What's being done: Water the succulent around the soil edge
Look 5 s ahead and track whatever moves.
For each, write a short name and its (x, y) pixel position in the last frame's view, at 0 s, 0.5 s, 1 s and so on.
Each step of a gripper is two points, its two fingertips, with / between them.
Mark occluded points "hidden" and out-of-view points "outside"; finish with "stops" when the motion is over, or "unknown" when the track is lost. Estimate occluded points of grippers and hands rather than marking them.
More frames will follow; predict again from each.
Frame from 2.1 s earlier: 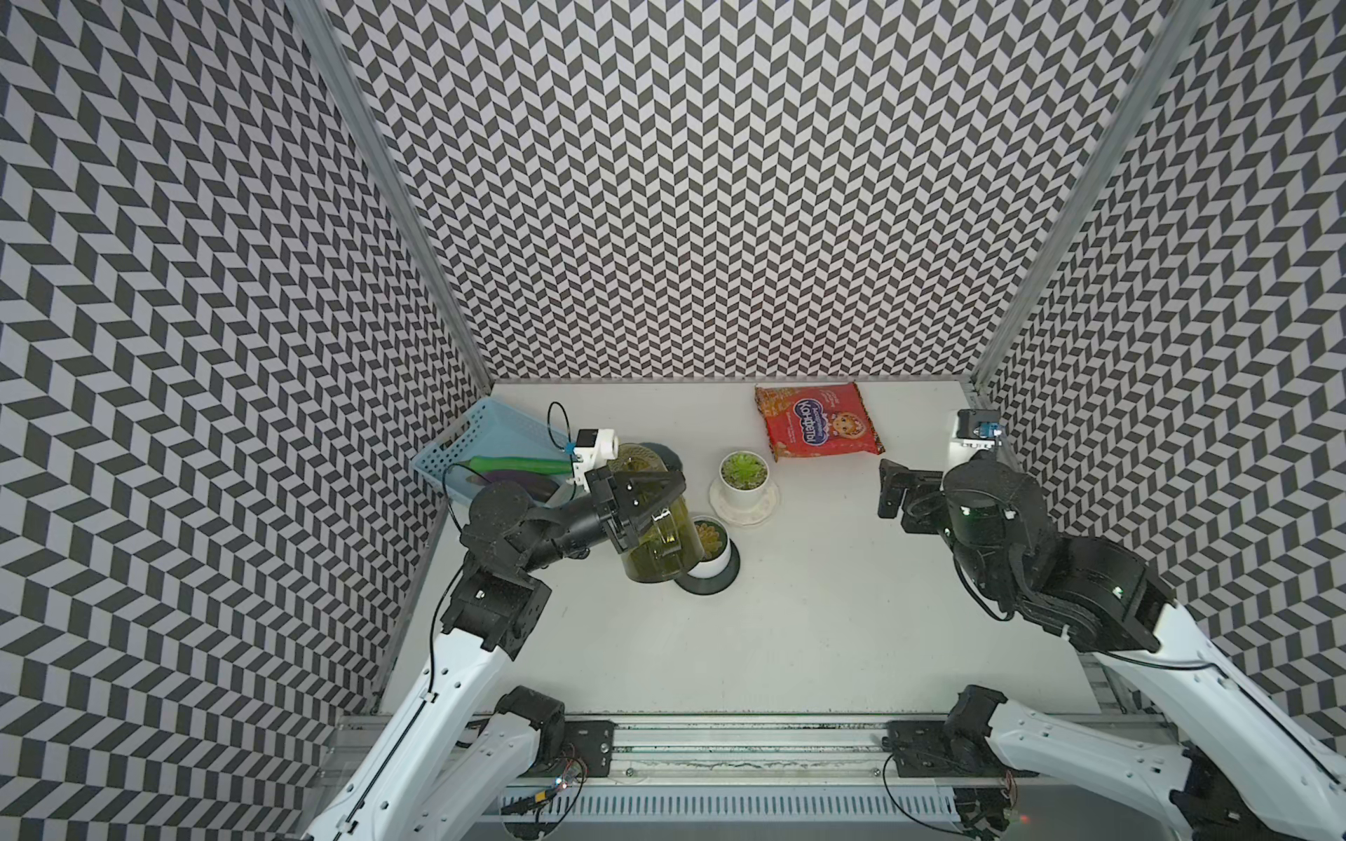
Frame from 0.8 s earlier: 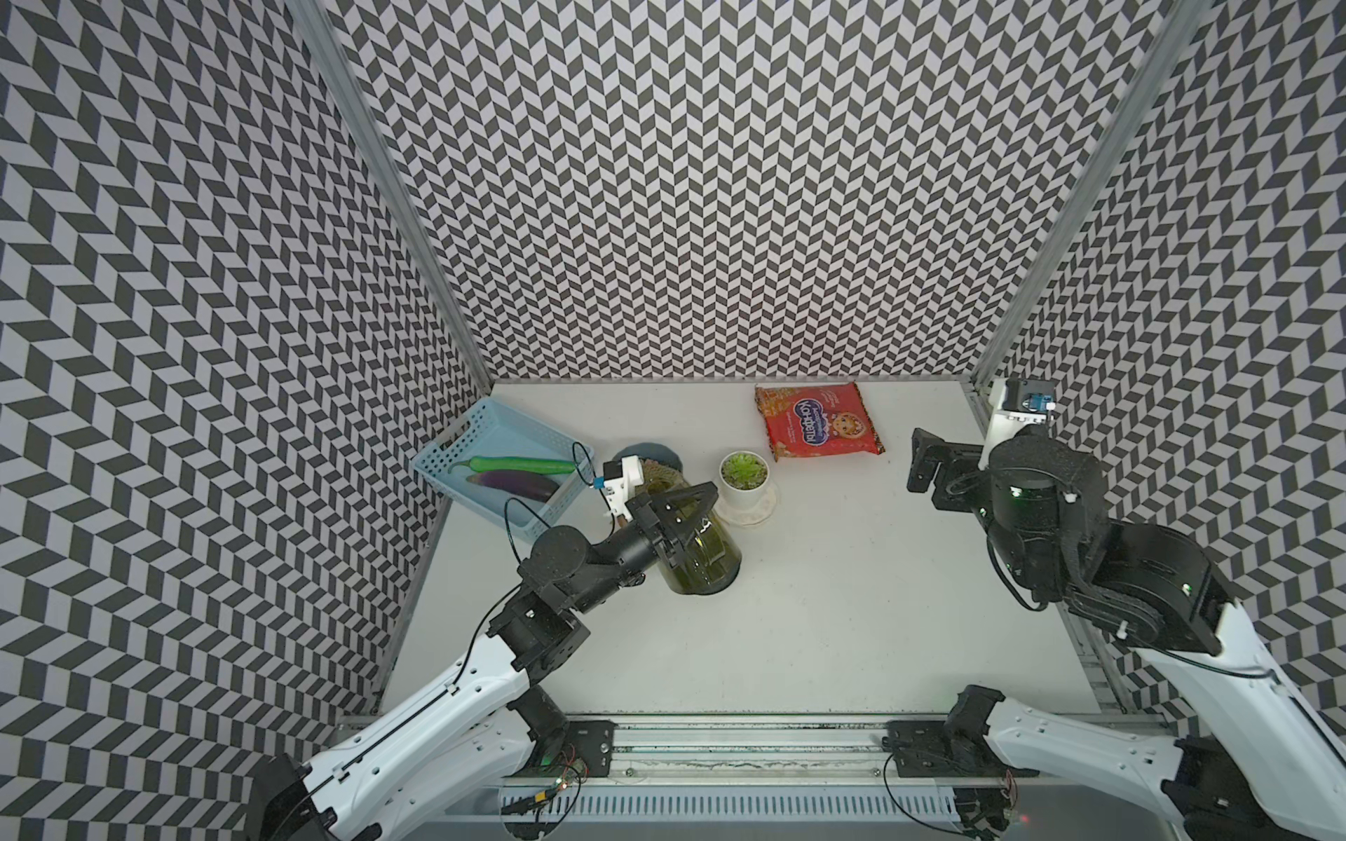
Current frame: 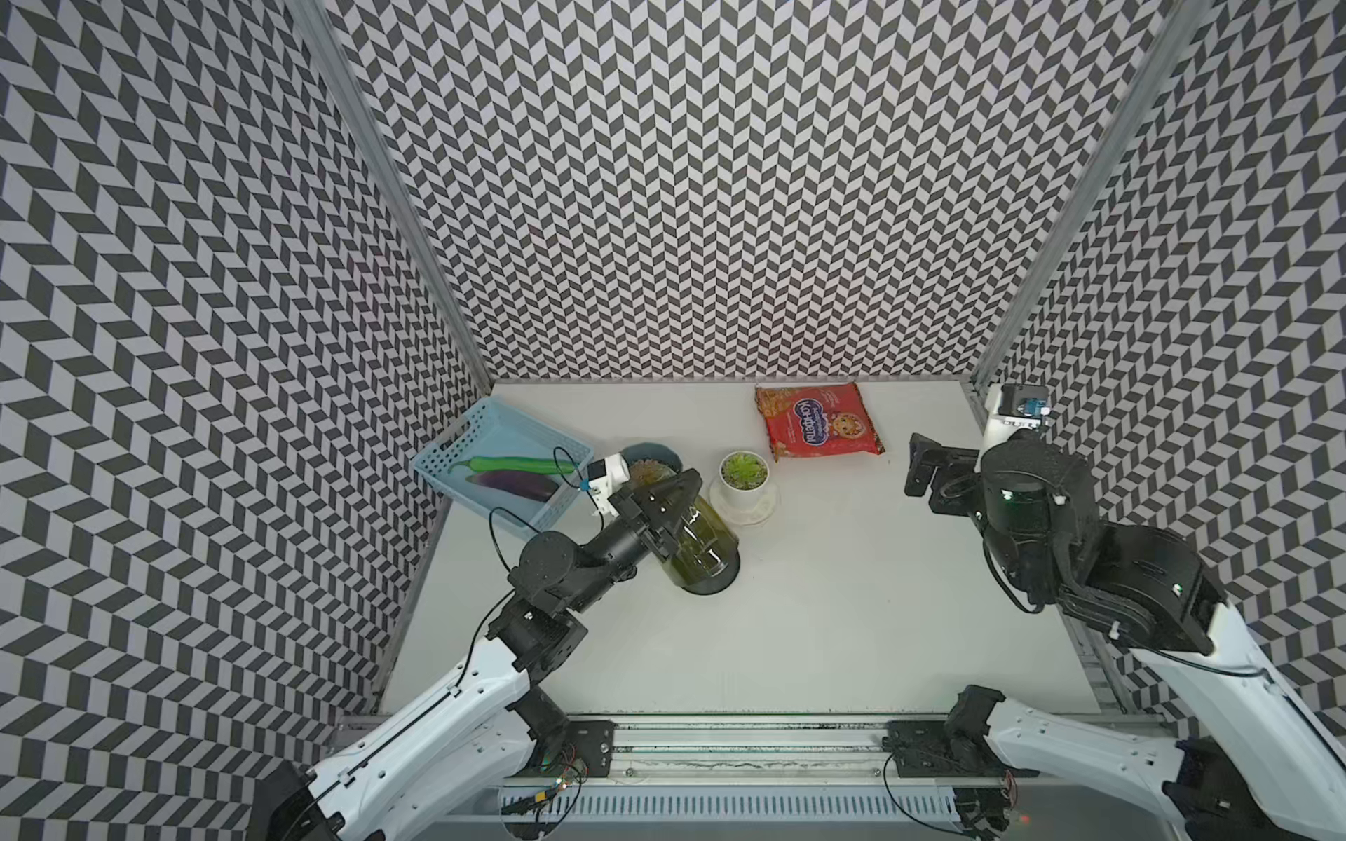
olive green watering can: (690, 532) (690, 511) (704, 502) (714, 508) (721, 516) (724, 525) (726, 538) (719, 551) (713, 559) (702, 561) (693, 560)
robot's left gripper: (700, 478)/(698, 475) (704, 464)/(703, 461) (724, 458)/(723, 455) (739, 466)/(738, 462) (744, 473)/(742, 469) (741, 479)/(739, 476) (746, 492)/(744, 489) (737, 505)/(735, 501) (729, 513)/(726, 510) (714, 514)/(711, 510) (701, 514)/(698, 511)

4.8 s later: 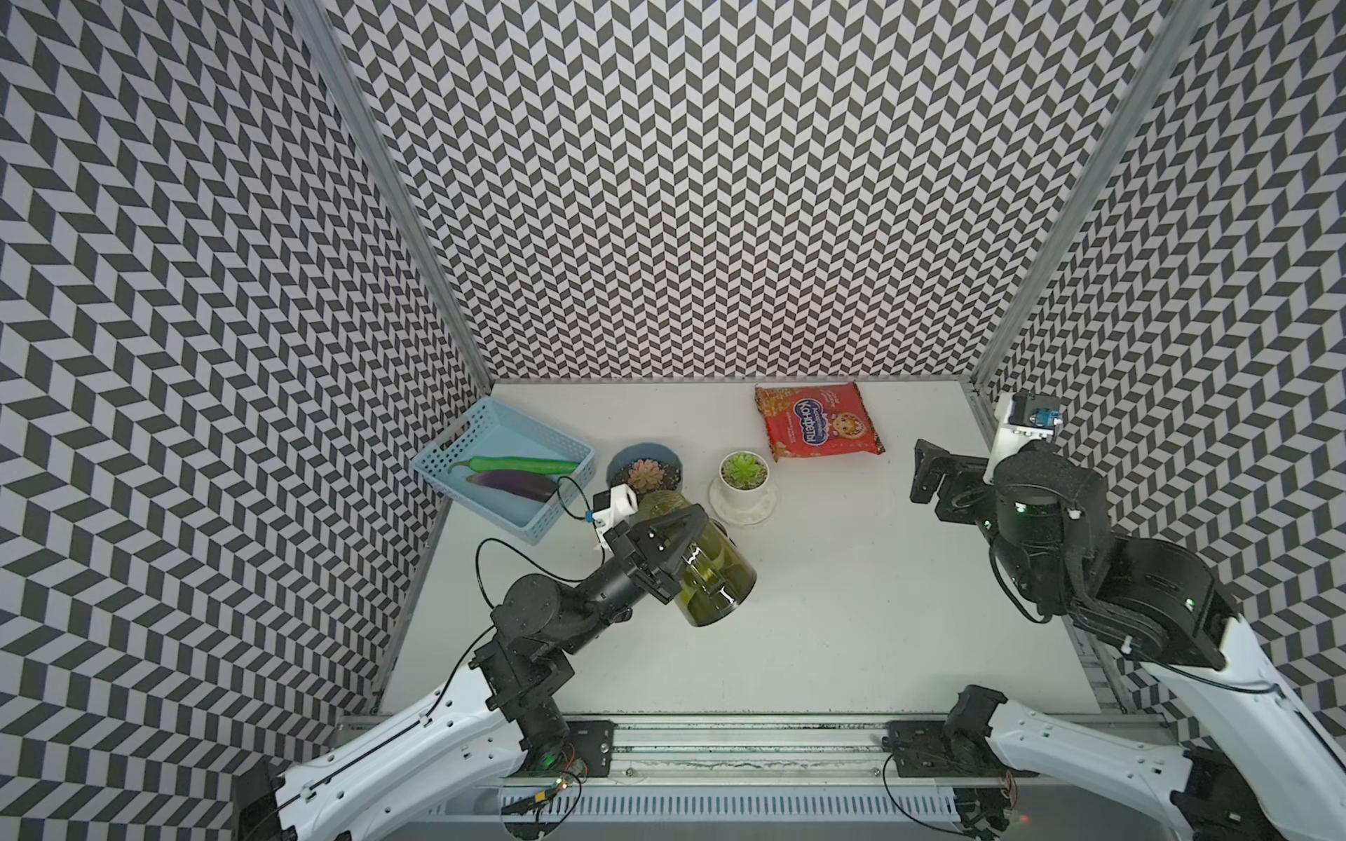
olive green watering can: (696, 561) (688, 557) (681, 534) (690, 522) (706, 505) (735, 496) (764, 487) (802, 496) (835, 521) (840, 548) (833, 566)
robot's left gripper: (706, 514)/(703, 510) (696, 510)/(693, 506) (689, 488)/(687, 485) (704, 476)/(702, 473) (726, 464)/(725, 461) (760, 476)/(761, 473) (813, 502)/(816, 502) (868, 546)/(871, 549) (895, 581)/(898, 586) (881, 623)/(883, 630) (870, 631)/(873, 644)
robot's right gripper: (920, 444)/(999, 453) (922, 444)/(1001, 454) (924, 447)/(1002, 456) (923, 446)/(1002, 456) (934, 449)/(1012, 461) (931, 454)/(1009, 465) (946, 444)/(1025, 457) (1004, 427)/(1082, 442) (995, 430)/(1073, 444) (991, 436)/(1068, 450) (976, 442)/(1053, 455)

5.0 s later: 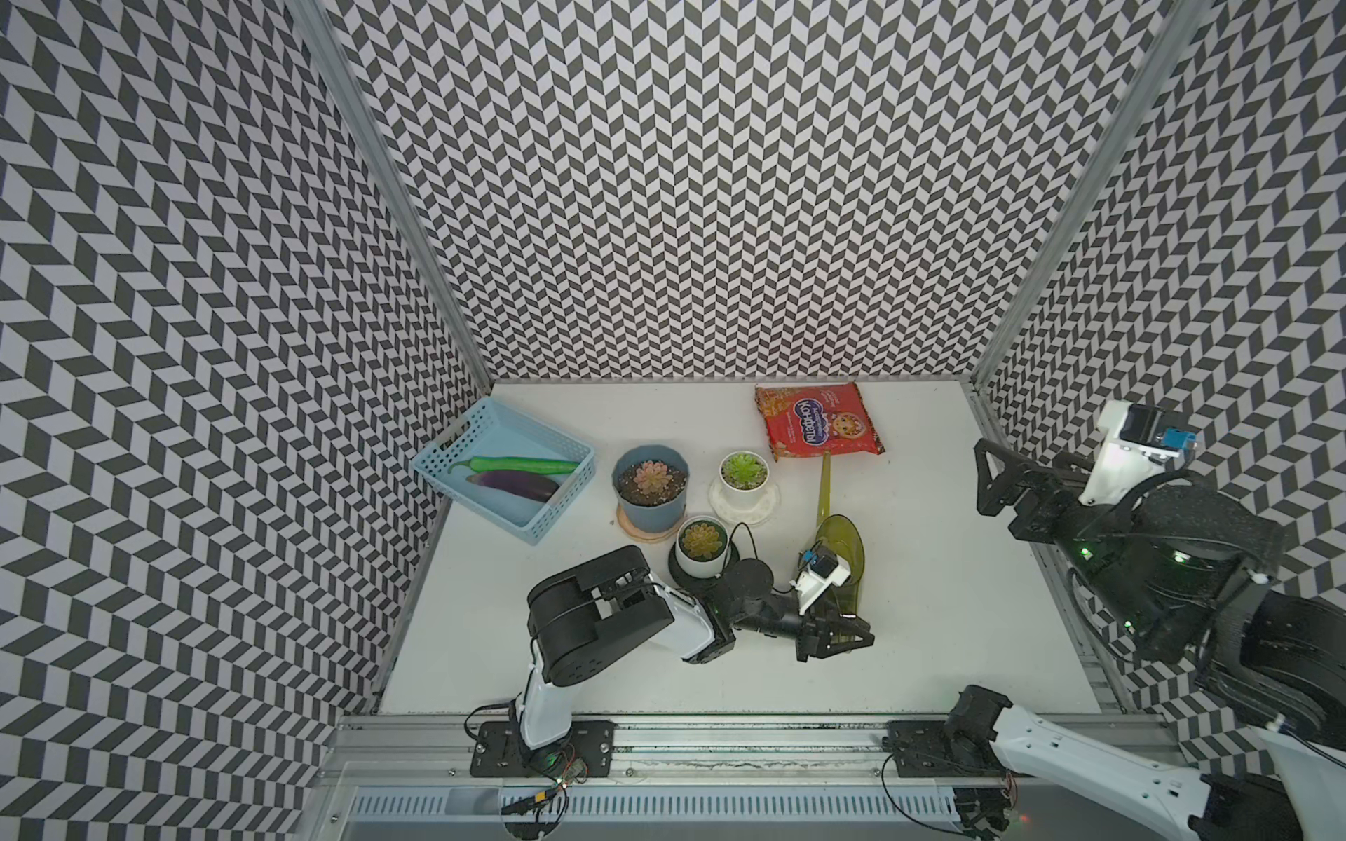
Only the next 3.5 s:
robot's left gripper: (870, 631)/(873, 644) (846, 597)/(863, 641) (753, 516)/(791, 561) (562, 459)/(625, 455) (487, 510)/(544, 486) (519, 505)/(574, 494) (532, 482)/(587, 477) (536, 483)/(590, 479)
robot's right gripper: (976, 442)/(1053, 455) (941, 455)/(1015, 464) (907, 432)/(977, 445) (981, 405)/(1041, 443) (958, 464)/(1011, 498) (935, 465)/(987, 491) (924, 476)/(978, 496) (899, 483)/(953, 491)

